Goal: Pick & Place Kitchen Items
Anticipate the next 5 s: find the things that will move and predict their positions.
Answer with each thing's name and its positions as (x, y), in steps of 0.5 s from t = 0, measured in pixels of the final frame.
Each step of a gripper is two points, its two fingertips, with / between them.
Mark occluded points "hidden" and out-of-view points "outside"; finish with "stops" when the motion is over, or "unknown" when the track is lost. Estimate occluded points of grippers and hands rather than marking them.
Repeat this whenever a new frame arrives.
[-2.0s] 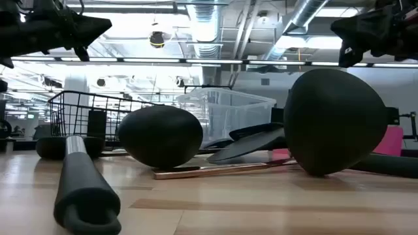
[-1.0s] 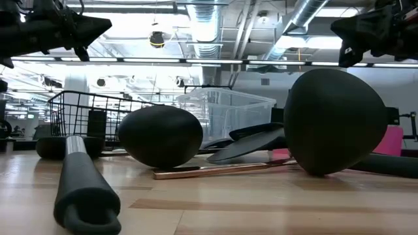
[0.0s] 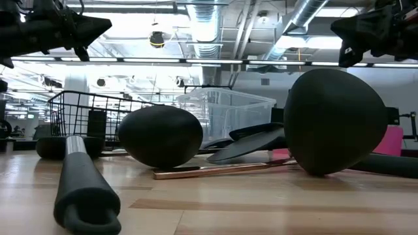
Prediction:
robot's left gripper: (113, 25)/(113, 25) (113, 25)/(113, 25) (110, 17)/(110, 17) outside outside outside outside (120, 52)/(62, 23) (126, 105)/(73, 97) (104, 126)/(44, 122) (95, 148)/(33, 149)
robot's right gripper: (332, 26)/(332, 26) (332, 26)/(332, 26) (331, 27)/(331, 27) (331, 27)/(331, 27) (331, 27)/(331, 27) (331, 27)/(331, 27) (328, 40)/(328, 40) stops

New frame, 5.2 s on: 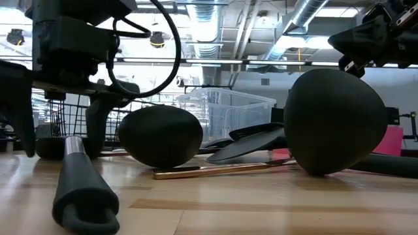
black spatula with steel neck: (78, 175) (84, 151) (94, 119) (110, 58) (123, 11) (122, 34) (120, 67) (118, 99) (118, 115) (118, 122) (119, 122)
robot's left gripper: (90, 153)/(34, 156) (74, 159)/(51, 161) (53, 155)/(42, 154) (97, 26)/(91, 19) outside (137, 41)/(139, 41) (129, 90)/(131, 90) (122, 105)/(124, 106) (123, 108)/(126, 109) (128, 101)/(135, 101) (158, 34)/(162, 26)

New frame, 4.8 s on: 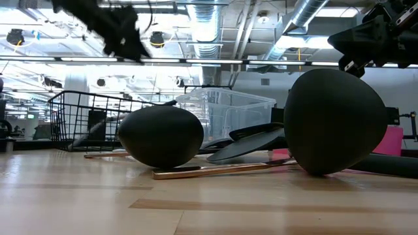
silver cutlery piece: (152, 151) (152, 151) (152, 151) (152, 151) (152, 151) (152, 151) (144, 148) (142, 114) (164, 30) (178, 11) (208, 22)
robot's left gripper: (145, 62)/(152, 57) (172, 32)/(171, 22) (180, 96)/(173, 91) (159, 135)/(144, 135) (150, 150)/(134, 152) (146, 158)/(137, 160) (142, 159)/(141, 159) (156, 114)/(156, 114) (174, 9)/(174, 8) outside (216, 16)/(216, 16)
robot's right gripper: (328, 41)/(328, 41) (328, 40)/(328, 40) (328, 40)/(328, 40) (328, 40)/(328, 40) (328, 40)/(328, 40) (328, 40)/(328, 40) (328, 40)/(328, 40) (328, 40)/(328, 40) (328, 39)/(328, 39) (326, 19)/(326, 19) (323, 16)/(323, 16)

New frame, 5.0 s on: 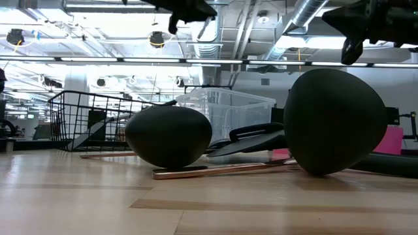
silver cutlery piece: (208, 22) (215, 63) (221, 44) (228, 27) (223, 3) (223, 2) (223, 2) (223, 2) (227, 2) (250, 2) hidden
robot's left gripper: (216, 16)/(216, 16) (224, 57)/(224, 57) (229, 38)/(229, 37) (238, 19)/(238, 19) outside outside outside outside outside (226, 15)/(229, 1) (210, 11)/outside
robot's right gripper: (323, 16)/(323, 16) (322, 17)/(322, 17) (318, 23)/(318, 23) (281, 9)/(281, 9) outside outside outside outside outside outside/(254, 1) (307, 78)/(308, 78)

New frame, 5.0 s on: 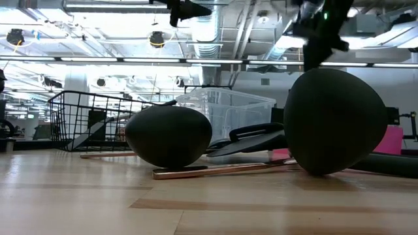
robot's left gripper: (210, 11)/outside (208, 11)/outside (208, 12)/outside (208, 12)/outside (208, 12)/outside (208, 12)/outside (187, 32)/(181, 14) (157, 93)/(142, 79) (158, 124)/(142, 118) (155, 160)/(140, 159) (151, 166)/(148, 166)
robot's right gripper: (307, 78)/(308, 78) (328, 120)/(328, 120) (324, 131)/(325, 131) (324, 132)/(325, 131) (321, 132)/(322, 131) (319, 128)/(321, 126) (310, 80)/(316, 81) (312, 76)/(317, 79) (314, 81)/(318, 83) stops

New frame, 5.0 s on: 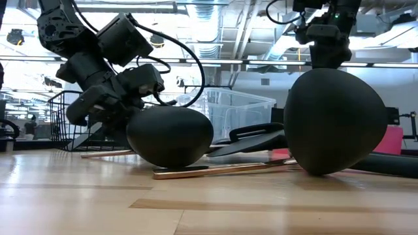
copper cutlery piece: (142, 152) (142, 119) (143, 38) (145, 3) (153, 2) (161, 2) (165, 3) (169, 4) (171, 5) (190, 16) (249, 50)
robot's left gripper: (151, 166)/(148, 166) (147, 150)/(147, 150) (169, 33)/(169, 32) outside outside outside outside outside outside (189, 17)/outside (187, 32)/(189, 14)
robot's right gripper: (314, 81)/(318, 84) (313, 81)/(317, 83) (287, 66)/(291, 72) outside outside outside outside outside outside outside/(195, 1) (246, 49)/(247, 52)

